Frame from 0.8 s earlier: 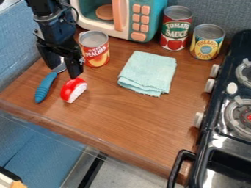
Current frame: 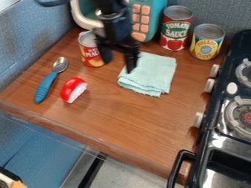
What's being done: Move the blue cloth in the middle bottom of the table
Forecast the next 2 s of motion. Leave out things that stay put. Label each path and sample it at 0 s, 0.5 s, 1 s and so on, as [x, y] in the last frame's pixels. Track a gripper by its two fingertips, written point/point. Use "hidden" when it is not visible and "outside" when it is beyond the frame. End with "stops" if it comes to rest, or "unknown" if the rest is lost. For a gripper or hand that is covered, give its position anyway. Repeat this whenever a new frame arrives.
light blue folded cloth: [148, 73] [148, 73] [148, 73] [141, 89] [130, 114]
black robot gripper: [107, 63]/[129, 73] [131, 59]/[154, 67] [135, 67]/[156, 75] [129, 84]/[151, 94] [117, 106]/[139, 119]

